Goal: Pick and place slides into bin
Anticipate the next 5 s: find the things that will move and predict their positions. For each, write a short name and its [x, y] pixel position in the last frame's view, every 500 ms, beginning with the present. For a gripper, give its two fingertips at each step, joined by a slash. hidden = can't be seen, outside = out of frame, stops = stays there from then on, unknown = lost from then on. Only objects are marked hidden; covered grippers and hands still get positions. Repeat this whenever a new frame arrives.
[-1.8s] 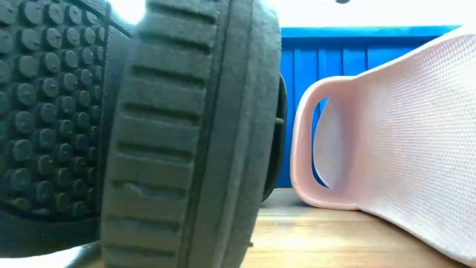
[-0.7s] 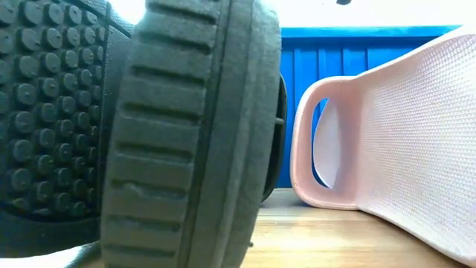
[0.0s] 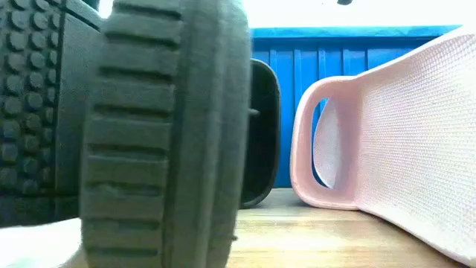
black slide sandal: [123, 123] [82, 74] [160, 4] hidden hidden hidden [168, 0] [173, 1] [178, 2] [186, 0] hidden
black slide sandal: [178, 134] [141, 136] [132, 132] [131, 135] stops

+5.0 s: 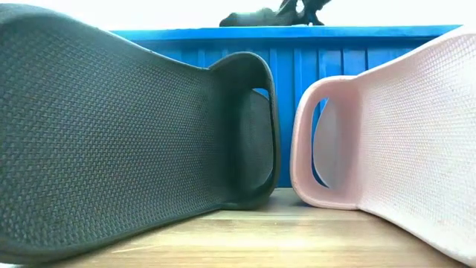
black slide sandal: hidden hidden hidden [274, 4] [276, 7] [280, 7] [282, 7] [274, 14] hidden hidden hidden
left gripper: outside outside outside outside outside outside outside [262, 27]/[271, 27] [253, 39]/[263, 38] [242, 60]/[251, 56] [239, 75]/[249, 71]
right gripper: outside outside outside outside outside outside outside [292, 12]/[296, 10] [293, 10]/[297, 8] [294, 6]/[299, 5] [295, 3]/[300, 2]

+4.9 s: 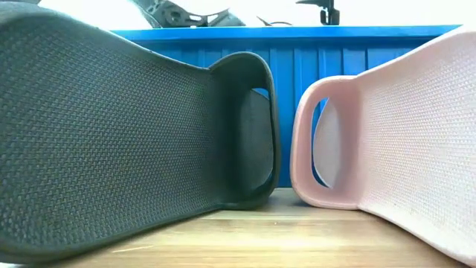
left gripper: [242, 74]/[251, 71] [229, 78]/[238, 74] [216, 82]/[225, 78] [221, 74]/[230, 70] [227, 52]/[235, 48] [230, 18]/[224, 17] outside outside outside outside outside

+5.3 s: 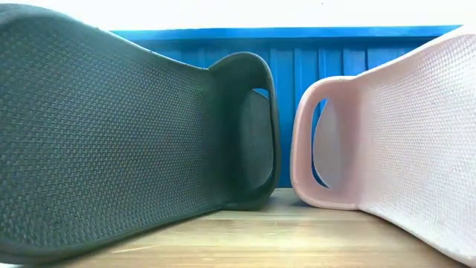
black slide sandal: [128, 136] [128, 136] [128, 136] [128, 136] [135, 132] hidden hidden hidden [237, 6] [239, 6] [244, 7]
left gripper: outside outside [255, 40]/[272, 23] [251, 87]/[267, 57] [249, 91]/[261, 71] outside outside outside outside outside outside

